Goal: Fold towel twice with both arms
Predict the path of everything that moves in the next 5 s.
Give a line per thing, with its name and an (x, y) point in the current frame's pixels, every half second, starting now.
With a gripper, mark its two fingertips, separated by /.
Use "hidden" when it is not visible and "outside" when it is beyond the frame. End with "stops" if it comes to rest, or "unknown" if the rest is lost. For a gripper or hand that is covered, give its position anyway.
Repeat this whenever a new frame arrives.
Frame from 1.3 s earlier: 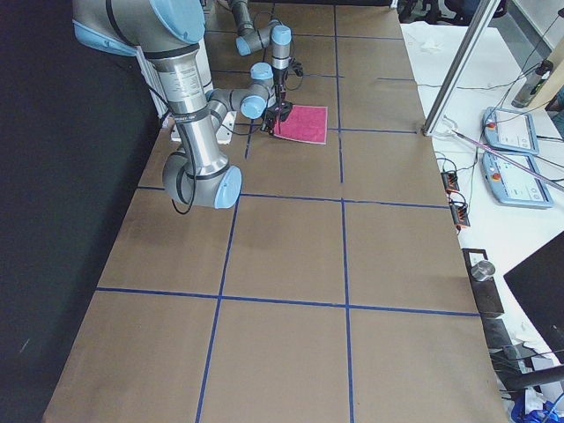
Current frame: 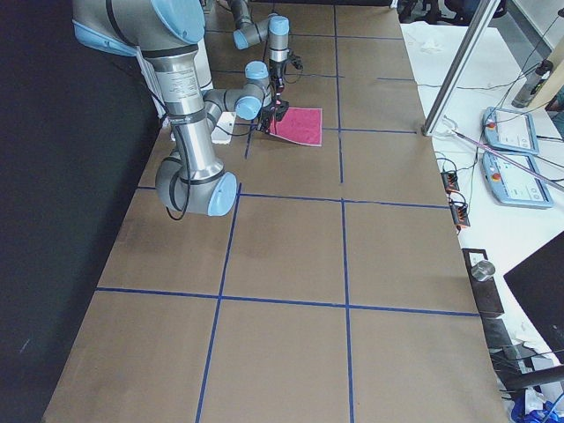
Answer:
pink and grey towel: (296, 126) (299, 127) (302, 127) (304, 128) stops
left gripper: (265, 133)/(268, 133) (277, 132)/(279, 132) (288, 131)/(291, 131) (299, 130)/(302, 130) (302, 132)/(305, 132) (305, 135)/(308, 135) stops
right gripper: (277, 97)/(279, 97) (285, 97)/(288, 97) (294, 97)/(296, 97) (302, 97)/(304, 97) (307, 100)/(309, 100) (311, 102)/(314, 102) (315, 104)/(318, 104) (314, 102)/(317, 102) (309, 104)/(312, 104) (304, 107)/(307, 107) (299, 109)/(303, 109)

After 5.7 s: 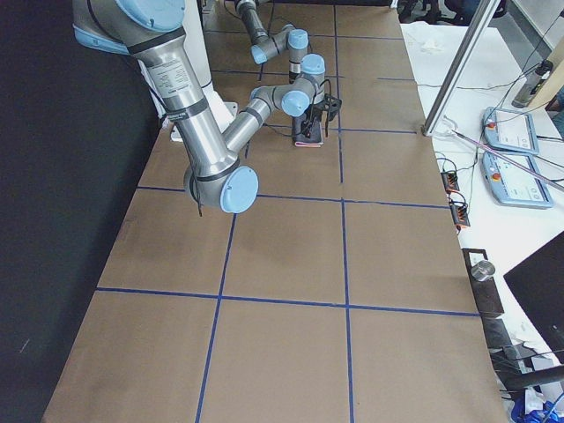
left gripper: (306, 137)/(309, 137) (308, 140)/(312, 140) (309, 150)/(313, 150) (309, 159)/(313, 159) (309, 162)/(313, 162) (310, 166)/(315, 166) (312, 174)/(316, 174) (316, 206)/(321, 205) (317, 236)/(322, 235) (304, 260)/(310, 259) (291, 284)/(297, 283)
right gripper: (297, 109)/(300, 109) (298, 103)/(300, 103) (303, 107)/(305, 107) (303, 120)/(306, 120) (302, 120)/(304, 120) (309, 98)/(312, 98) (316, 74)/(319, 74) (322, 42)/(325, 42) (328, 17)/(330, 16) outside outside

